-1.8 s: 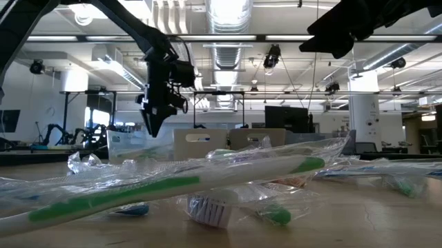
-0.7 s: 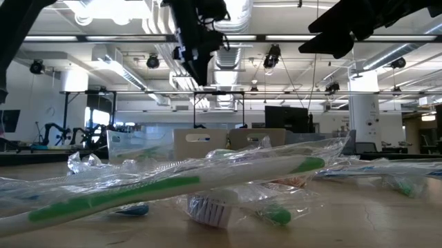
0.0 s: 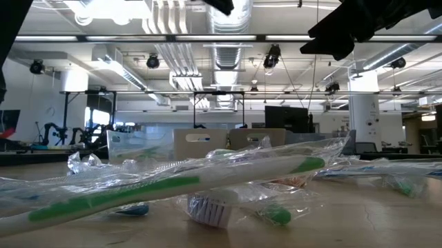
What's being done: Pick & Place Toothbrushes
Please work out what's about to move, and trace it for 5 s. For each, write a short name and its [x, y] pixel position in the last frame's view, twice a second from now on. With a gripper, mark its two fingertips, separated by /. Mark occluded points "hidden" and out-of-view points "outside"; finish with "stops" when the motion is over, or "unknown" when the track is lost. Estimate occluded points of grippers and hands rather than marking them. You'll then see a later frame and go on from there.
robot's left gripper: [226, 14]/[230, 10] outside outside outside [98, 21]/[92, 16] [81, 62]/[77, 59] [88, 83]/[82, 84] [97, 101]/[88, 105] [106, 111]/[91, 117] [105, 126]/[87, 131] [90, 150]/[70, 155]
robot's right gripper: [309, 36]/[301, 52] [308, 37]/[302, 50] [308, 37]/[301, 49] [305, 26]/[298, 44] [305, 25]/[298, 46] [303, 16]/[295, 41] [303, 19]/[296, 42] [304, 25]/[297, 44] [305, 30]/[299, 47] [306, 32]/[299, 50] [307, 32]/[299, 53]

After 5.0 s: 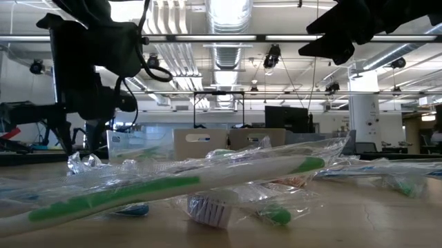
wrapped blue toothbrush: [95, 167] [95, 167] [94, 168] [94, 165] [99, 152] [104, 138] [156, 94] [219, 42] [255, 27] [269, 25] [280, 24]
robot's left gripper: [90, 150]/[70, 155] [89, 158]/[68, 162] [79, 168]/[60, 171] [73, 168]/[63, 170] [66, 166]/[56, 167] [79, 143]/[70, 145] [140, 91]/[133, 94] [206, 45]/[201, 51] [243, 17]/[239, 24] [259, 12]/[256, 19] [268, 8]/[264, 15]
robot's right gripper: [307, 32]/[299, 53] [308, 32]/[299, 55] [307, 34]/[300, 54] [307, 35]/[300, 53] [306, 37]/[300, 52] [306, 38]/[301, 51] [306, 35]/[301, 53] [305, 32]/[302, 56] [303, 27]/[302, 57] [297, 9]/[294, 46] [287, 13]/[284, 46]

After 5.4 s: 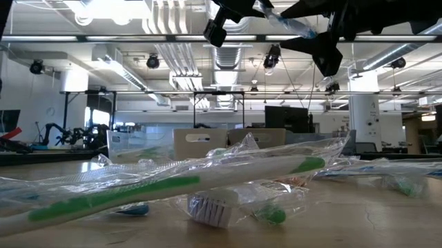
wrapped blue toothbrush: [288, 23] [292, 26] [297, 30] [299, 31] [292, 35] [290, 29] [291, 21] [303, 16] [318, 39] [312, 65] [311, 85]
robot's left gripper: [268, 8]/[265, 15] [268, 8]/[265, 15] outside/[266, 15] outside/[263, 21] [242, 8]/[239, 30] [205, 32]/[206, 50] [171, 85]/[169, 90] [167, 80]/[166, 79] [178, 54]/[180, 52] [178, 56]/[179, 54] [178, 58]/[179, 56]
robot's right gripper: [281, 18]/[280, 45] [281, 26]/[280, 39] [279, 37]/[279, 38] [279, 36]/[279, 37] [277, 41]/[277, 43] [274, 50]/[274, 51] [262, 11]/[262, 12] [290, 24]/[290, 25] [317, 52]/[317, 52] [316, 78]/[317, 78] [318, 96]/[318, 96]

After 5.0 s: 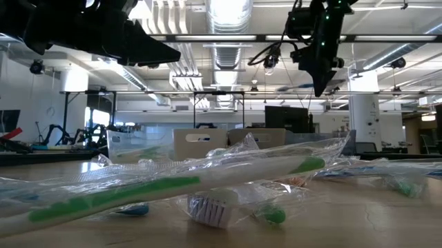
wrapped blue toothbrush: [311, 86] [316, 99] [317, 112] [316, 119] [316, 128] [318, 137] hidden hidden hidden hidden hidden
robot's right gripper: [318, 97]/[318, 97] [323, 108]/[324, 108] [325, 126]/[326, 126] [322, 132]/[322, 132] [322, 133]/[322, 133] [326, 151]/[326, 151] [324, 152]/[324, 152] [323, 152]/[324, 152] [320, 151]/[323, 149] [306, 136]/[309, 134] [289, 107]/[291, 107]

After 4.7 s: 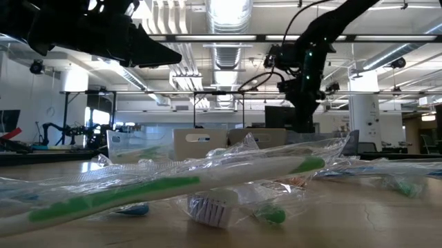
robot's left gripper: [178, 60]/[180, 58] [178, 60]/[180, 58] [178, 60]/[180, 58] [178, 61]/[180, 59] [173, 80]/[172, 83] [146, 115]/[133, 124] [131, 121]/[106, 131] [121, 139]/[95, 149] [113, 161]/[89, 171] [109, 162]/[94, 167] [108, 161]/[102, 164]
robot's right gripper: [300, 127]/[303, 126] [286, 98]/[288, 98] [281, 81]/[284, 82] [281, 68]/[284, 71] [285, 54]/[288, 60] stops

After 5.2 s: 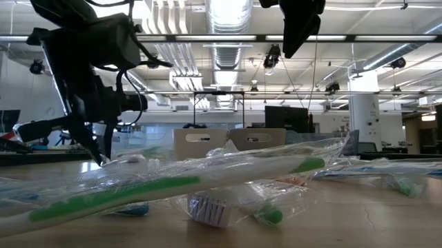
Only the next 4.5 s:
wrapped gray toothbrush: [126, 164] [118, 159] [135, 123] [168, 78] [204, 48] [236, 21] [248, 8] [249, 16] [252, 24] [254, 27]
robot's left gripper: [106, 161]/[101, 163] [100, 149]/[100, 149] [122, 108]/[122, 108] [154, 44]/[154, 44] [179, 24]/[179, 24] [199, 18]/[199, 18] [208, 6]/[208, 6] [208, 6]/[208, 6] [208, 4]/[208, 7] [204, 2]/[201, 21]
robot's right gripper: [287, 53]/[289, 58] [287, 52]/[289, 58] [293, 51]/[294, 56] [285, 37]/[285, 45] [258, 12]/[259, 27] [250, 5]/[254, 22] [245, 10]/[249, 25] [247, 18]/[248, 23] [250, 26]/[251, 27] [262, 34]/[263, 35]

